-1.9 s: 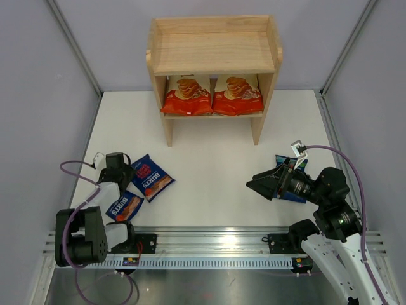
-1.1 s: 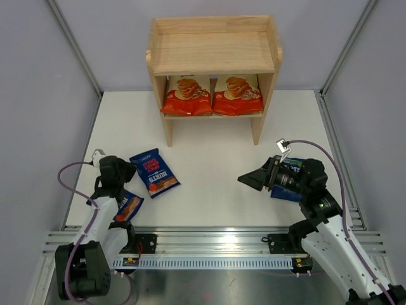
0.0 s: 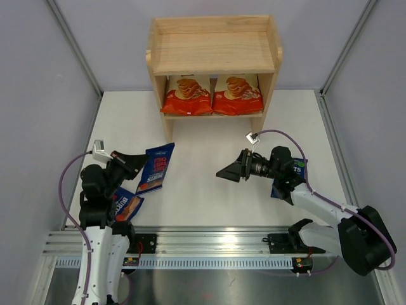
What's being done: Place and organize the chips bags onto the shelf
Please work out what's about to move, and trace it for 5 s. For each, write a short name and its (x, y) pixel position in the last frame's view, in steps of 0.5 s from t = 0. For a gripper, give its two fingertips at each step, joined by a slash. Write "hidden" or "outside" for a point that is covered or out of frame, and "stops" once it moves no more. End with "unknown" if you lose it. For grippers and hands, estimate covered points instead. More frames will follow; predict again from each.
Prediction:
blue Burts spicy sweet chilli bag: (155, 168) (157, 163) (162, 162) (166, 164) (171, 168) (171, 166) (166, 149) (153, 129) (146, 129) (159, 121) (222, 65)
robot's left gripper: (148, 155)/(148, 155) (148, 149)/(148, 149) (145, 148)/(145, 148) (146, 147)/(146, 147) (151, 150)/(159, 163) (164, 162)/(165, 165) (160, 151)/(160, 151) (147, 131)/(147, 131) (138, 134)/(138, 134) (142, 133)/(136, 127) (134, 153)/(148, 148)
robot's right gripper: (217, 174)/(222, 171) (195, 179)/(197, 168) (176, 175)/(173, 157) (165, 170)/(164, 166) (173, 173)/(173, 170) (173, 174)/(173, 171) (185, 172)/(194, 158) (177, 164)/(180, 152) (165, 141)/(165, 136) (176, 133)/(177, 132) (235, 74)/(236, 78)

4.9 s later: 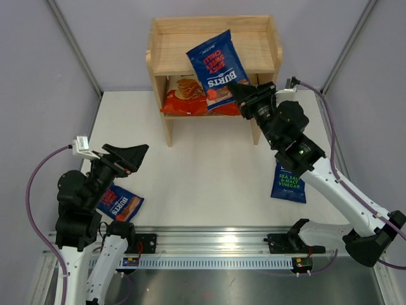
blue Burts spicy sweet chilli bag: (218, 70) (247, 31) (242, 45) (246, 48) (248, 47) (248, 47) stops
robot's left gripper: (134, 149)/(146, 144) (132, 169)/(150, 168) (131, 177)/(151, 176) (130, 180)/(150, 180) (129, 181)/(149, 181) (129, 182)/(149, 183) (130, 184)/(150, 185) (133, 185)/(152, 187) (153, 183)/(167, 186) (152, 185)/(167, 188) (154, 186)/(168, 195)
robot's right gripper: (230, 83)/(231, 87) (252, 42)/(253, 48) (246, 56)/(247, 62) (254, 57)/(254, 63) (259, 54)/(261, 72) (260, 65)/(261, 74) (259, 61)/(260, 66) (264, 56)/(267, 75) (283, 120)/(302, 132) (303, 152)/(321, 168) (304, 156)/(318, 172)

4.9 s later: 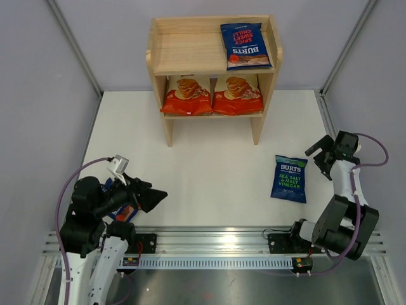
blue Burts salt and vinegar bag: (289, 179) (289, 179) (290, 177) (291, 171) (274, 166) (246, 161) (212, 146) (193, 142) (175, 148) (175, 155) (179, 159)
robot's left gripper: (152, 184)/(167, 192) (154, 189)/(167, 202) (154, 190)/(167, 203) (158, 185)/(171, 196) (179, 182)/(190, 187) (190, 176)/(199, 184) (192, 172)/(201, 183) (187, 169)/(195, 179) (187, 166)/(193, 180) (186, 168)/(190, 177) (189, 173)/(190, 175)
robot's right gripper: (308, 155)/(322, 171) (295, 162)/(308, 176) (297, 169)/(301, 173) (300, 161)/(300, 161) (283, 156)/(283, 156) (256, 153)/(256, 153) (219, 133)/(219, 133) (198, 132)/(198, 132) (186, 140)/(186, 140) (186, 148)/(186, 148) (193, 147)/(191, 154)

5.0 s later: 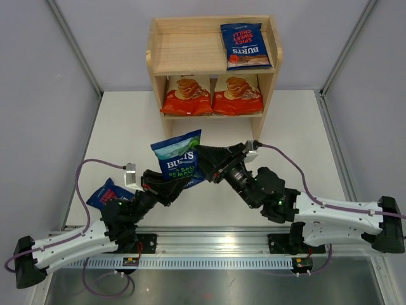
blue Burts salt and vinegar bag: (180, 159) (209, 172) (223, 175) (228, 176) (232, 169) (227, 160) (221, 156) (219, 155) (208, 143) (186, 95) (178, 49)
robot's left gripper: (190, 173)/(190, 176) (209, 189)/(208, 191) (219, 196)/(217, 198) (222, 197)/(221, 198) (219, 193)/(214, 205) (217, 184)/(216, 197) (207, 175)/(208, 184) (205, 176)/(205, 178) (197, 168)/(198, 169) (176, 114)/(178, 113) (188, 60)/(190, 57)
robot's right gripper: (196, 145)/(194, 154) (263, 174)/(263, 156) (216, 199)/(224, 177) (220, 185)/(227, 172) (228, 172)/(229, 170) (222, 156)/(222, 155) (221, 155)/(221, 155) (215, 158)/(216, 158) (235, 148)/(246, 148) (265, 153)/(278, 156) (278, 158)/(289, 161)

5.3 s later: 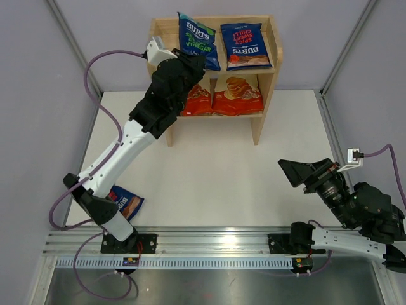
blue Burts salt and vinegar bag: (198, 43) (210, 44) stops
blue Burts spicy sweet chilli bag: (116, 201) (116, 201) (116, 201) (116, 201) (116, 201) (116, 201) (116, 201) (116, 201) (116, 201) (121, 201) (133, 198)
robot's left gripper: (199, 59)/(202, 56) (210, 58)/(212, 56) (212, 59)/(216, 52) (204, 63)/(215, 47) (194, 67)/(210, 48) (169, 96)/(189, 80) (128, 141)/(149, 127) (92, 173)/(116, 159) (90, 175)/(115, 166) (95, 175)/(120, 167) (103, 173)/(128, 167)
robot's right gripper: (279, 160)/(291, 162) (283, 163)/(292, 166) (283, 164)/(292, 167) (282, 164)/(291, 167) (281, 165)/(290, 168) (276, 166)/(289, 167) (221, 182)/(240, 173) (168, 201)/(183, 194) (138, 198)/(148, 194) (136, 203)/(139, 202) (153, 196)/(153, 196)

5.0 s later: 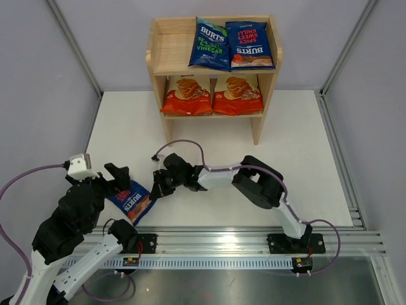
blue Burts spicy sweet chilli bag: (130, 200) (173, 183) (217, 188) (222, 207) (226, 211) (226, 216) (226, 222) (226, 224) (221, 221) (221, 213) (222, 199)
robot's left gripper: (102, 173)/(127, 167) (121, 168)/(144, 169) (174, 172)/(187, 184) (201, 174)/(204, 193) (204, 183)/(201, 204) (216, 203)/(206, 225) (220, 200)/(211, 224) (228, 204)/(214, 225) (217, 216)/(212, 223) (217, 208)/(215, 213) (215, 197)/(215, 202)
robot's right gripper: (151, 198)/(151, 198) (183, 184)/(183, 184) (217, 185)/(217, 185) (233, 209)/(233, 209) (231, 214)/(231, 214) (231, 221)/(231, 221) (232, 224)/(232, 224) (235, 227)/(235, 227) (234, 221)/(234, 221) (241, 202)/(241, 202) (238, 206)/(244, 178)

